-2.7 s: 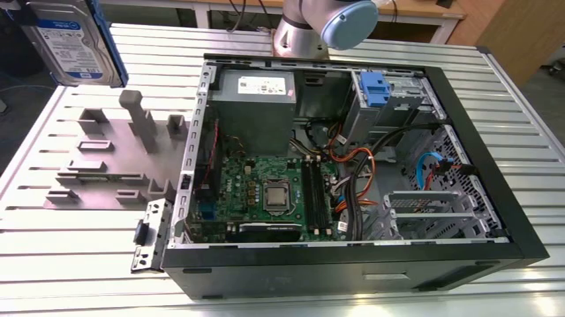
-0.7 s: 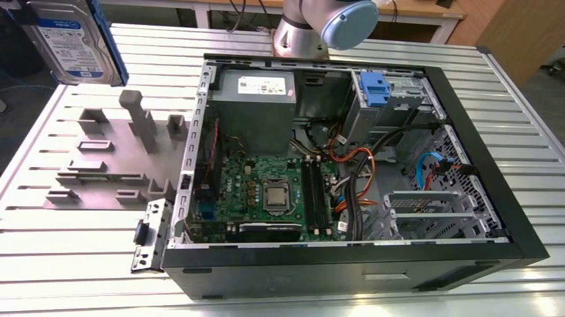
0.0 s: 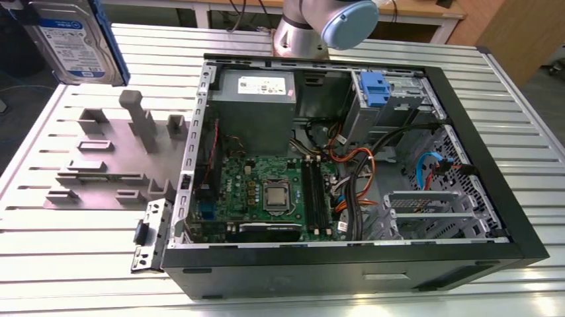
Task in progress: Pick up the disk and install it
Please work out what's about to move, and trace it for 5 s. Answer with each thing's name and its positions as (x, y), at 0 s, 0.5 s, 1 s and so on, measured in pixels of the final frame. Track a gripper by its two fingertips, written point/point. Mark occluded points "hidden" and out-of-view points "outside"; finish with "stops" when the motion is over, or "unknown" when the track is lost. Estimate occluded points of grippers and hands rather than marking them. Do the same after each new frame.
hard disk in blue caddy: (72, 41) (72, 41) (72, 40) (72, 39) (72, 39) (71, 37) (70, 36) (70, 35) (69, 34) (68, 31) (66, 28)
gripper: (42, 12)/(33, 23) (43, 13)/(34, 23) (43, 12)/(34, 23) (42, 11)/(33, 21) (41, 9)/(32, 19) (40, 8)/(31, 18) (39, 6)/(30, 16) (39, 5)/(30, 15) (39, 5)/(30, 15) (37, 2)/(28, 12) outside/(25, 8)

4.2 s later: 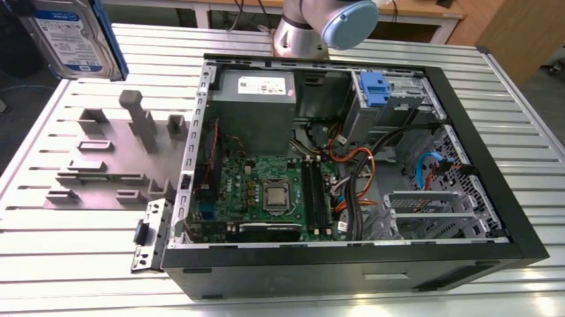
hard disk in blue caddy: (69, 33) (67, 30) (66, 27) (64, 24) (63, 20) (61, 17) (60, 14) (58, 12) (57, 10) (56, 8) (55, 6)
gripper: (38, 4)/(29, 14) (36, 1)/(27, 11) outside/(24, 6) outside/(21, 0) outside outside outside outside outside outside outside

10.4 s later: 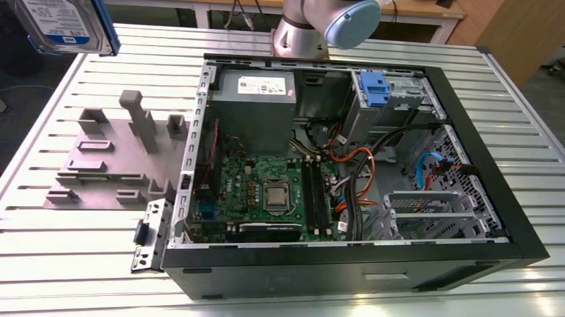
hard disk in blue caddy: (57, 5) (61, 6) (63, 6) (66, 6) (69, 6) (71, 6) (74, 7) (76, 7) (78, 7) stops

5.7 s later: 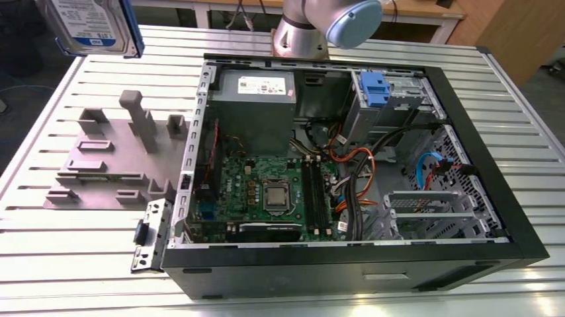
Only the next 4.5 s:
hard disk in blue caddy: (86, 8) (88, 8) (91, 8) (93, 8) (95, 8) (97, 9) (99, 9) (102, 9) stops

